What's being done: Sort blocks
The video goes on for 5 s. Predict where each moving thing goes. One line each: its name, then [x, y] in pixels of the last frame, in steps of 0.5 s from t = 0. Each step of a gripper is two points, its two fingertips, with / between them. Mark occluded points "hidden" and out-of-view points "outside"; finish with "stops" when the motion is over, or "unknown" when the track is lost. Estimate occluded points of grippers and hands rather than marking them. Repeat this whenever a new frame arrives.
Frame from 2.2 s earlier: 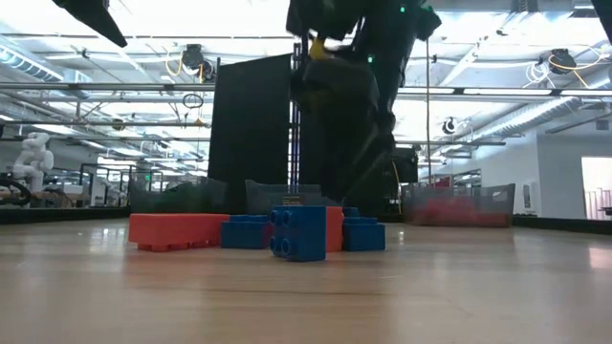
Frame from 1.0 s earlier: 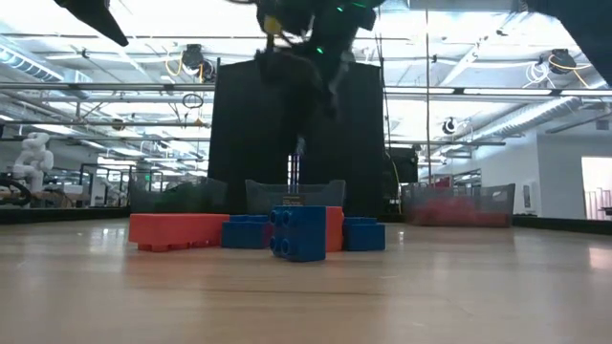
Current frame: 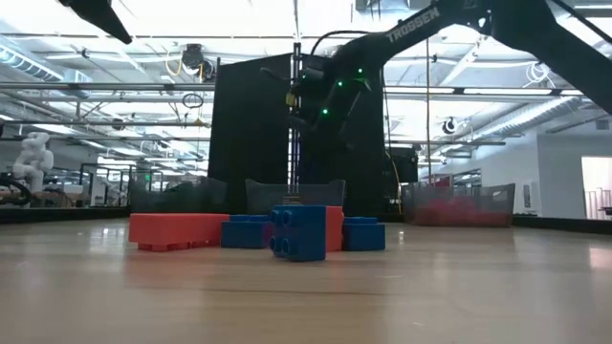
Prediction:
red toy brick: [304, 229] [304, 229] [304, 229] [304, 229] [304, 229] [304, 229] [304, 229] [305, 218] [306, 188] [339, 99] [389, 102]
robot's right gripper: [301, 179]/[305, 180] [294, 180]/[308, 184] [280, 94]/[290, 101] [342, 93]/[342, 106] [359, 121]/[350, 139] [276, 117]/[281, 142] [269, 161]/[295, 175] [289, 229]/[318, 231] [291, 225]/[299, 225] [321, 107]/[324, 108] [385, 87]/[388, 87]

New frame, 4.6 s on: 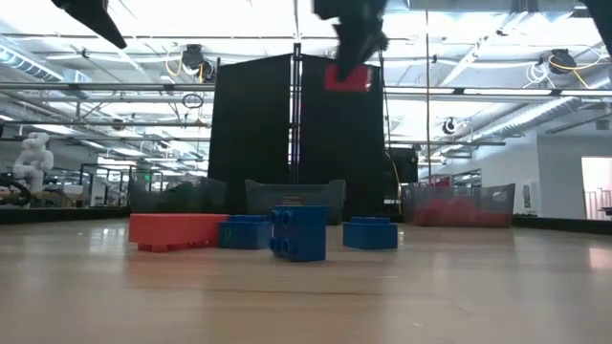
red toy brick: [347, 78] [400, 108] [425, 134] [431, 158] [437, 179] [440, 189] stops
robot's right gripper: [336, 92]/[339, 93] [394, 99]/[397, 98] [416, 157]/[421, 157] [421, 174]/[426, 174] [428, 184]/[433, 184] [428, 194]/[433, 194] [422, 194]/[432, 194] [414, 167]/[424, 169] [403, 128]/[413, 132] [369, 108]/[377, 115] [350, 89]/[356, 97]

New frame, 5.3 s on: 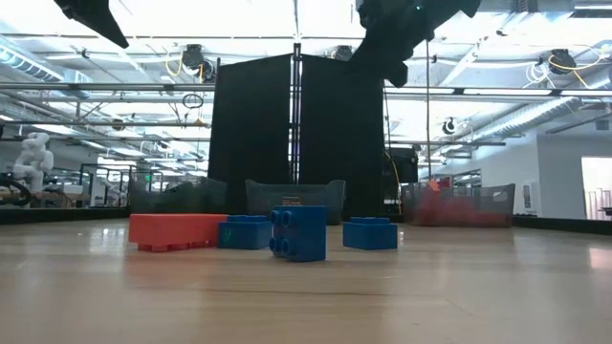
robot's right gripper: [342, 83]/[346, 93] [332, 81]/[333, 94] [336, 104]/[334, 117] [355, 165]/[348, 172] [377, 187]/[358, 189] [380, 185]/[355, 186] [379, 222]/[353, 218] [371, 248]/[346, 239] [368, 247]/[350, 240] [364, 245]/[351, 240] [362, 245]/[352, 241]

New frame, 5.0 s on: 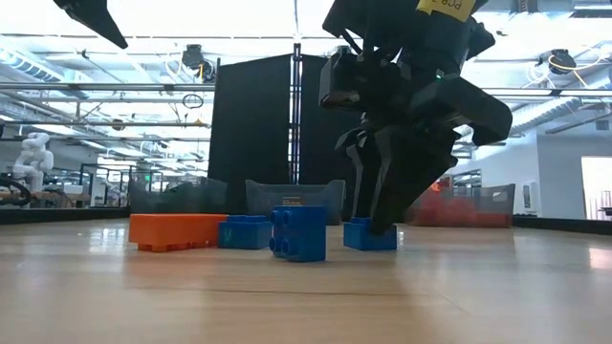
blue toy brick: [370, 234] [370, 213] [348, 186] [326, 159] [310, 144] [308, 145] [307, 147] [308, 148] [310, 146] [311, 145] [314, 160]
robot's right gripper: [362, 245]/[352, 241] [363, 225]/[351, 222] [344, 195]/[335, 194] [314, 160]/[309, 160] [302, 146]/[299, 146] [306, 151]/[304, 150] [300, 148]/[300, 146] [306, 150]/[307, 148] [306, 144]/[308, 142] [308, 143]/[310, 141] [308, 163]/[311, 162]

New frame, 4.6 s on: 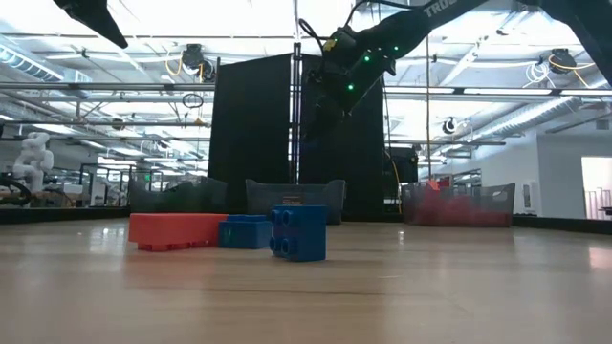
blue toy brick: [311, 145] [315, 164] [320, 182] [321, 189] [321, 191] [316, 199] [313, 203] stops
robot's right gripper: [307, 143]/[310, 141] [308, 164]/[311, 162] [325, 187]/[327, 185] [327, 187]/[328, 186] [328, 188]/[330, 187] [328, 189]/[331, 186] [325, 182]/[328, 179] [318, 174]/[321, 171] [300, 145]/[303, 142] [290, 142]/[292, 140] [271, 130]/[272, 129]

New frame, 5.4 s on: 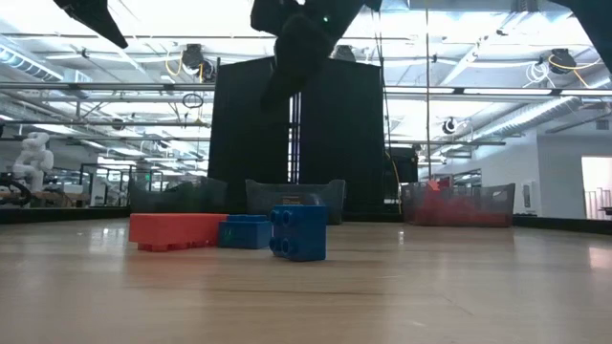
robot's right gripper: [261, 119]/[261, 121] [252, 107]/[255, 114] [235, 118]/[244, 129] [230, 140]/[243, 152] [233, 178]/[249, 186] [234, 188]/[252, 195] [232, 191]/[252, 199] [220, 208]/[242, 214] [227, 224]/[248, 227] [226, 231]/[248, 233] [231, 231]/[246, 233]

